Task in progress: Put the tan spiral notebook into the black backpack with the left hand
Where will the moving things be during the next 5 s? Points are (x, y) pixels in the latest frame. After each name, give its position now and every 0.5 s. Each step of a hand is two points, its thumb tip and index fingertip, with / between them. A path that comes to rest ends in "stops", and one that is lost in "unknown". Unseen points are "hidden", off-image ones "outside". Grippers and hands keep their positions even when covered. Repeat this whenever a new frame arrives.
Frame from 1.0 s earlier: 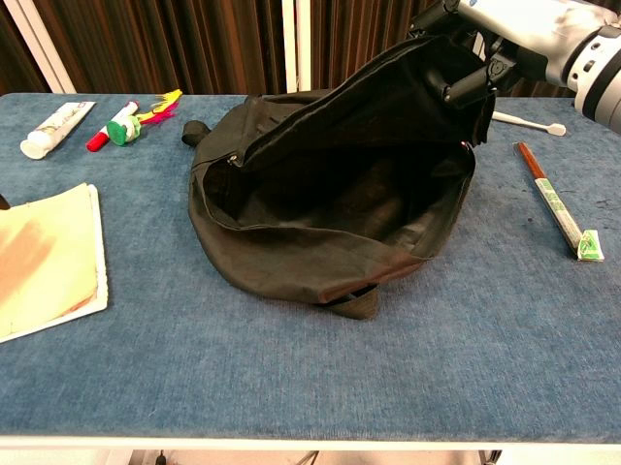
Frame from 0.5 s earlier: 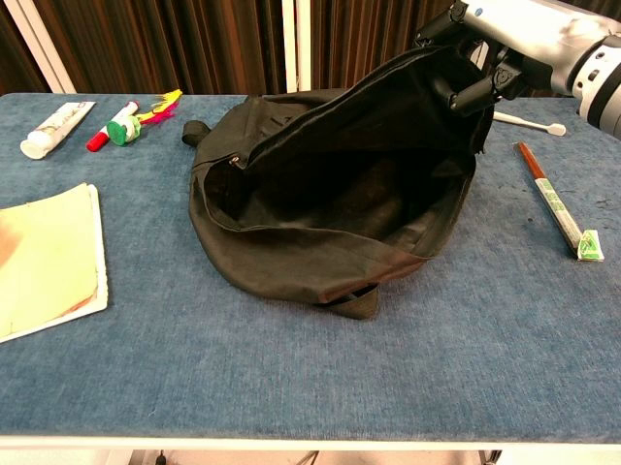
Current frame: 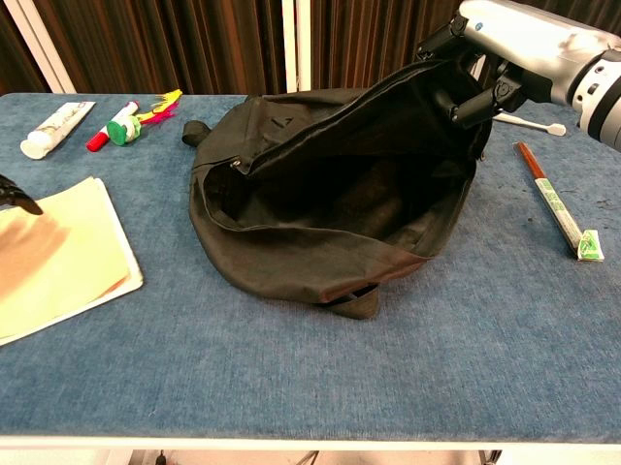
tan spiral notebook: (53, 255) (91, 235) (108, 205) (111, 199) (106, 195) (75, 189) (63, 165) (124, 134) (233, 117) (291, 135) (326, 145)
black backpack: (335, 191) (335, 191) (335, 191) (336, 190) (336, 190) (336, 188) (338, 166) (330, 155) stops
left robot hand: (0, 294)/(42, 213) (50, 279)/(87, 198) (76, 228)/(102, 172) (82, 217)/(84, 195) (76, 212)/(72, 200) (58, 196)/(49, 184) (14, 166)/(0, 148) (70, 143)/(50, 121) (195, 118)/(180, 97) (257, 141)/(248, 118) (305, 155)/(299, 132)
right robot hand: (438, 93)/(416, 63) (441, 94)/(421, 63) (441, 91)/(421, 60) (446, 84)/(426, 55) (447, 82)/(428, 53) (446, 77)/(427, 48) (425, 7)/(412, 0) outside outside outside outside

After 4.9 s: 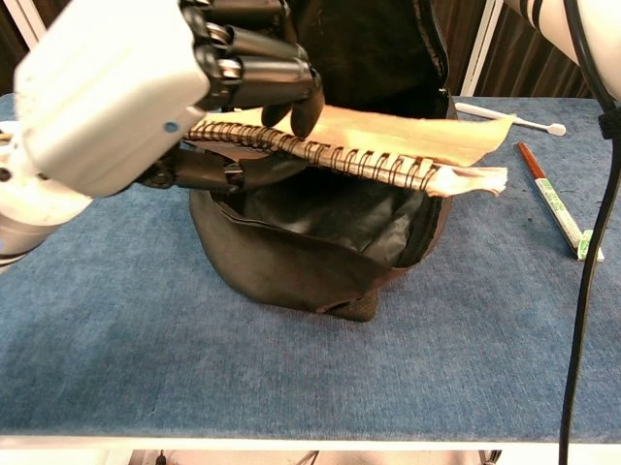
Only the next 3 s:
tan spiral notebook: (332, 146) (305, 146) (293, 168) (287, 175) (284, 184) (282, 189) (282, 189)
black backpack: (327, 153) (324, 154) (319, 156) (320, 161) (323, 186) (325, 201) (325, 201)
left robot hand: (308, 160)/(301, 136) (298, 147)/(294, 129) (291, 184)/(297, 161) (278, 199)/(309, 145) outside outside outside

